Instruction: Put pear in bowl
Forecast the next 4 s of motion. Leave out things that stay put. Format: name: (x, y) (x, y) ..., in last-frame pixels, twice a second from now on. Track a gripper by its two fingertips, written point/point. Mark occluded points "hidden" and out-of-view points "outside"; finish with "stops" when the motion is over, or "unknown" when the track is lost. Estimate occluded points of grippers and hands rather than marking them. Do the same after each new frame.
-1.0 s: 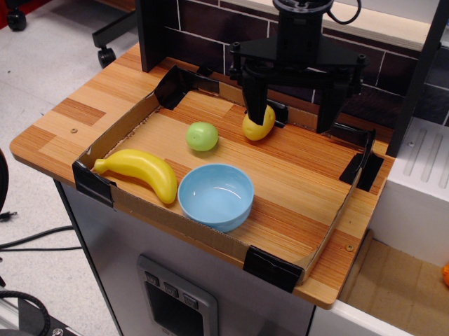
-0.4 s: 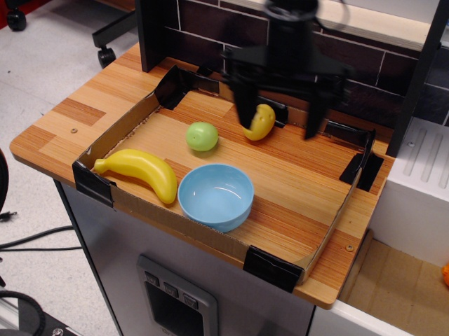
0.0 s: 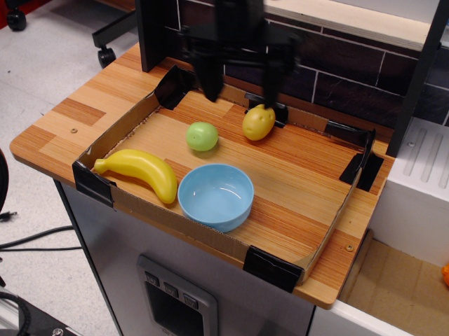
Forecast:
green toy pear: (202, 136) (202, 136) (202, 136) (201, 136) (199, 132) (213, 119) (227, 158) (212, 180) (198, 201)
black robot gripper: (213, 102)/(268, 108) (190, 123)/(238, 129) (180, 136)/(225, 144) (176, 151)/(218, 160) (180, 150)/(214, 156) (192, 139)/(230, 144) (206, 178)/(246, 188) (195, 166)/(240, 177) (184, 153)/(235, 166)

